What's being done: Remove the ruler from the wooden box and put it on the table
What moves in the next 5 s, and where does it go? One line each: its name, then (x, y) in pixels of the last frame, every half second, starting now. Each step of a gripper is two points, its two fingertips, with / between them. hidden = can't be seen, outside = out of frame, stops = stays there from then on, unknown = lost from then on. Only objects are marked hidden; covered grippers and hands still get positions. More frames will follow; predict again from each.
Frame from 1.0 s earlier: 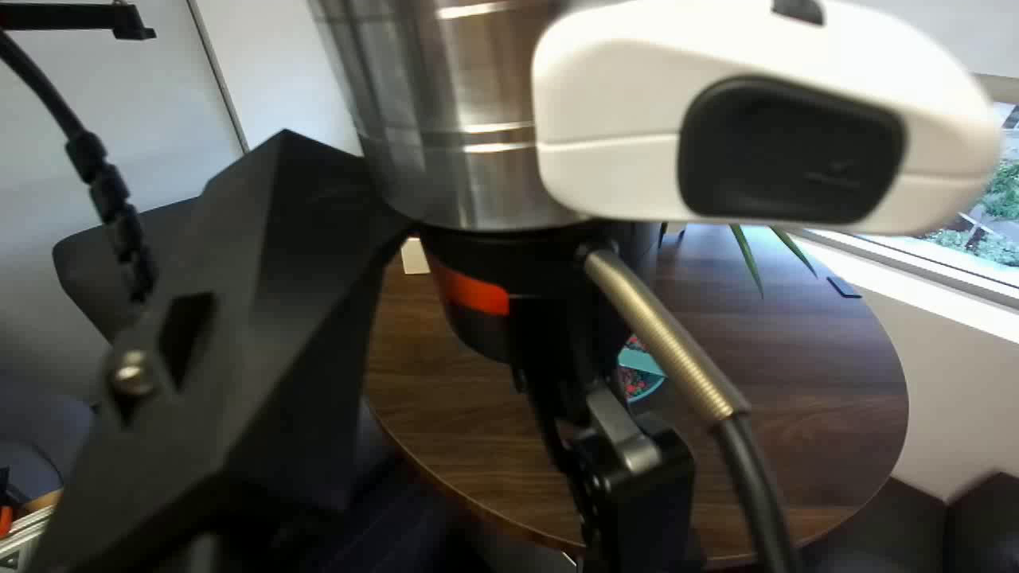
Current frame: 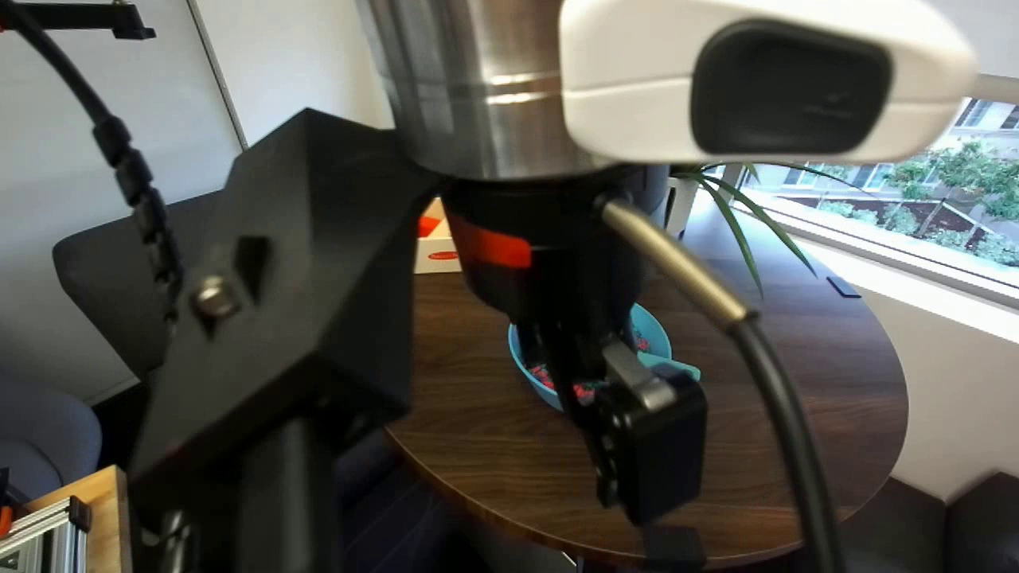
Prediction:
gripper: (618, 499)/(543, 374) (654, 284)/(568, 243) (639, 227)/(556, 208) (590, 184)/(517, 171) (498, 166)/(440, 152) (499, 184)/(444, 168) (466, 194)/(415, 178) (473, 214)/(423, 199) (476, 216)/(428, 202) (471, 220)/(429, 206) (468, 229)/(433, 216)

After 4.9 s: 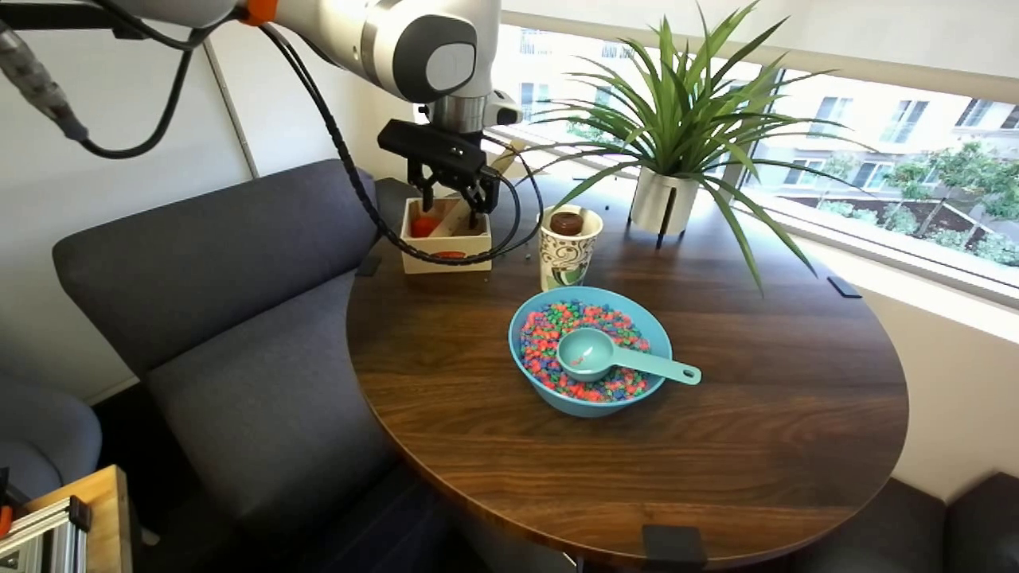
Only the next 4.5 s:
wooden ruler: (468, 199) (468, 188) (468, 177) (444, 176) (416, 177) (412, 203) (411, 234) (422, 257) (446, 269) (452, 279)
gripper: (472, 227)/(430, 211) (460, 229)/(443, 222) (464, 214)/(447, 207) (464, 160)/(445, 155) (410, 198)/(392, 189) (395, 224)/(380, 212) (393, 259)/(377, 247) (414, 282)/(396, 271) (444, 293)/(425, 283) (454, 307)/(433, 296)

